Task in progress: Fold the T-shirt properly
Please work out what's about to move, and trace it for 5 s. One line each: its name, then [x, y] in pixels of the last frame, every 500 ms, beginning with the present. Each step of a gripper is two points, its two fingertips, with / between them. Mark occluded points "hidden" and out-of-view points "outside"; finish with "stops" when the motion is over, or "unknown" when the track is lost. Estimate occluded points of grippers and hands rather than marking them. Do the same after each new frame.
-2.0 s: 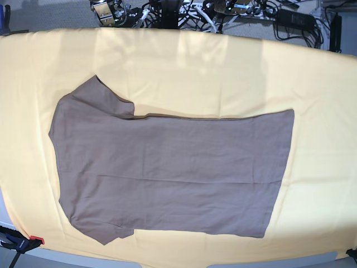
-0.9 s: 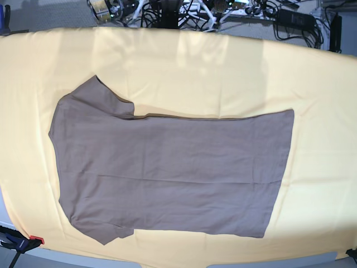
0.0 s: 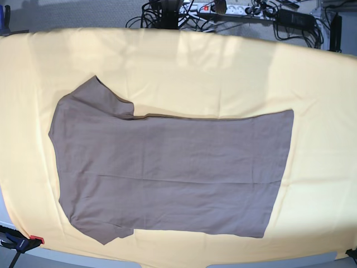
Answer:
grey-brown T-shirt: [165, 169] [165, 169] [165, 169] [165, 169] [165, 169] [165, 170] [165, 171] [165, 171] [164, 150] [163, 121] [166, 111]
robot's left gripper: outside [267, 20]/[266, 20] [287, 92]/[286, 92] [289, 123]/[281, 105] [279, 141]/[276, 130] [277, 136]/[276, 134] [277, 136]/[276, 134] [281, 134]/[280, 132] [278, 111]/[278, 110] [288, 76]/[289, 74] [293, 57]/[293, 55]
robot's right gripper: outside [86, 4]/[85, 4] [80, 84]/[79, 85] [97, 83]/[88, 93] [97, 79]/[87, 91] [99, 69]/[87, 88] [92, 90]/[85, 99] [78, 98]/[77, 99] [85, 63]/[84, 65] [78, 20]/[77, 21] [76, 27]/[76, 28]

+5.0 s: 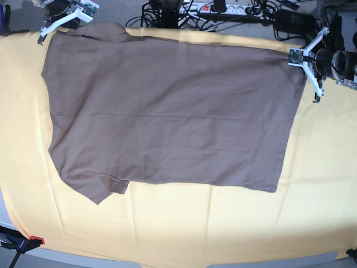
grey-brown T-shirt: [166, 111] [165, 116] [163, 130] [163, 132] stops
robot's left gripper: [293, 58]/[294, 56] [281, 88]/[281, 86] [279, 118]/[278, 117] [279, 131]/[279, 130] [272, 138]/[272, 136] [276, 143]/[275, 140] [287, 151]/[280, 130] [286, 133]/[283, 110] [284, 133]/[280, 110] [280, 104]/[280, 102] [289, 110]/[290, 89]
robot's right gripper: [76, 25]/[75, 26] [83, 76]/[82, 77] [75, 109]/[74, 110] [75, 116]/[74, 118] [70, 122]/[69, 123] [68, 124]/[67, 125] [73, 114]/[59, 130] [72, 68]/[61, 86] [66, 70]/[57, 83] [61, 75]/[59, 77] [61, 73]/[58, 78]

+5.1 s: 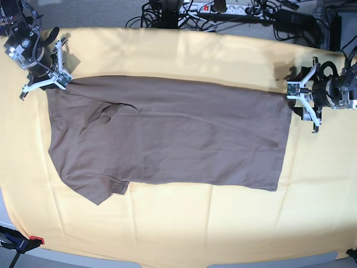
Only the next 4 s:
grey-brown T-shirt: [163, 134] [162, 134] [162, 134] [161, 132] [157, 119] [158, 98] [156, 95] [157, 93] [158, 92]
robot's left gripper: [290, 110]/[290, 90] [283, 120]/[281, 100] [281, 116]/[281, 114] [284, 112]/[284, 110] [287, 89]/[287, 87] [286, 66]/[287, 64] [284, 62]/[284, 60] [287, 66]/[288, 54] [295, 89]/[295, 69]
robot's right gripper: [62, 73]/[58, 78] [62, 73]/[58, 78] [62, 73]/[58, 78] [57, 77]/[56, 79] [45, 64]/[44, 66] [44, 44]/[43, 46] [45, 38]/[44, 40] [47, 30]/[40, 45] [43, 53]/[33, 73]

